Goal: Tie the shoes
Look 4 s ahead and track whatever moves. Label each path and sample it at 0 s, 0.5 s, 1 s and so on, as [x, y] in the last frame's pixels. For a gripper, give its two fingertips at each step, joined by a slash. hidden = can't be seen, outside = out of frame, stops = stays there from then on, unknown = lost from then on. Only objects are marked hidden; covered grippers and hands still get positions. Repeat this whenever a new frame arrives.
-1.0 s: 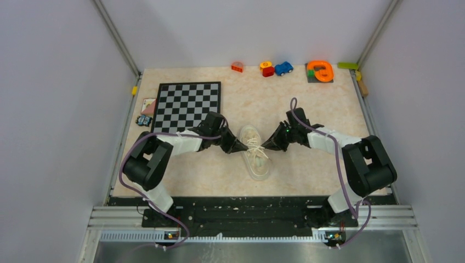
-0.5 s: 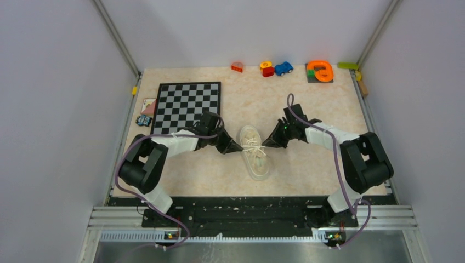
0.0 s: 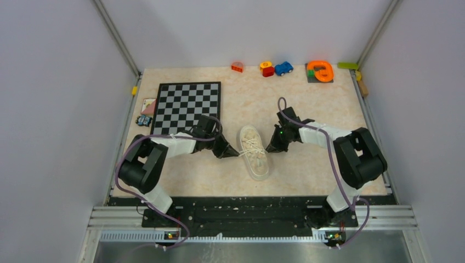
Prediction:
robot's left gripper: [238, 154]/[238, 154] [236, 156]/[236, 156] [235, 158]/[235, 158] [220, 140]/[231, 132] [183, 137]/[201, 134] [158, 141]/[176, 136] [156, 135]/[173, 131] [161, 125]/[178, 123] [161, 126]/[180, 124]
robot's right gripper: [268, 151]/[268, 151] [270, 151]/[270, 151] [273, 151]/[274, 151] [285, 125]/[301, 132] [294, 120]/[312, 123] [309, 127]/[329, 130] [311, 127]/[330, 129] stops

